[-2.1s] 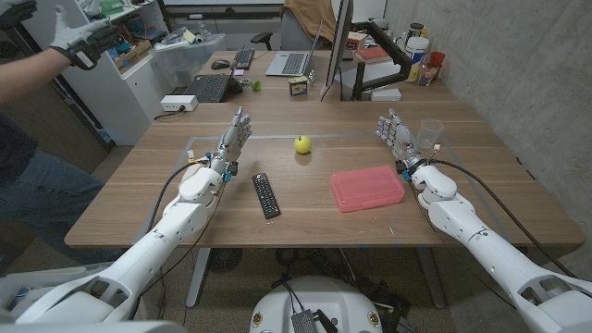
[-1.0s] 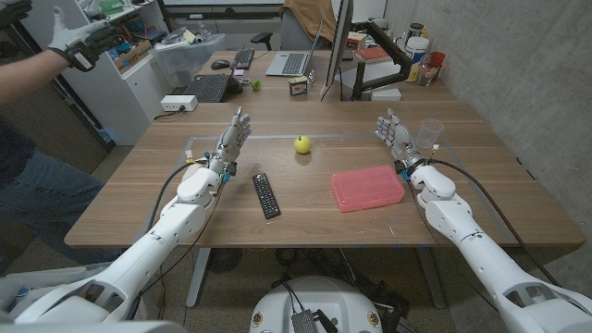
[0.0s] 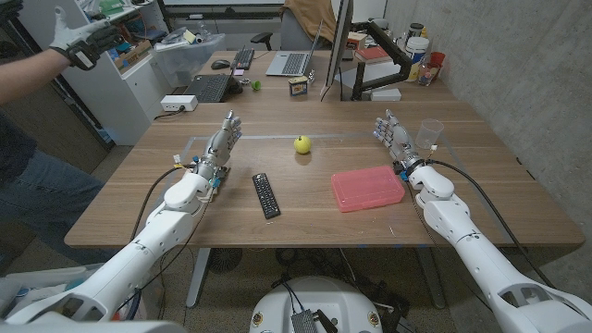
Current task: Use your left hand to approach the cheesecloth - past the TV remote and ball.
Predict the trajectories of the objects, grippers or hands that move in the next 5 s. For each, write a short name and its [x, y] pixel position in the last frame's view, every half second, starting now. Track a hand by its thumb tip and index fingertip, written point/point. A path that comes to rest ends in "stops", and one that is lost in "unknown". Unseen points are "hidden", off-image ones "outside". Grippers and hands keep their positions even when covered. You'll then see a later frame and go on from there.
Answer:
left robot hand: [231, 110]/[239, 118] [228, 109]/[236, 117] [229, 108]/[235, 115] [226, 108]/[232, 116] [223, 108]/[228, 115] [220, 108]/[224, 114] [216, 108]/[219, 114] [211, 109]/[214, 115] [209, 110]/[210, 115] [207, 111]/[205, 112] [210, 113]/[203, 110]

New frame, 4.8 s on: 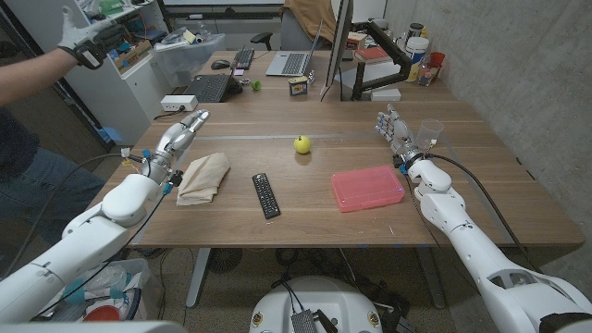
left robot hand: [208, 112]/[204, 111] [212, 116]/[203, 109] [215, 117]/[201, 106] [216, 119]/[202, 105] [215, 124]/[199, 108] [214, 129]/[197, 110] [212, 132]/[195, 112] [215, 135]/[198, 115] [218, 139]/[203, 119] [221, 143]/[207, 124] [222, 148]/[208, 130]

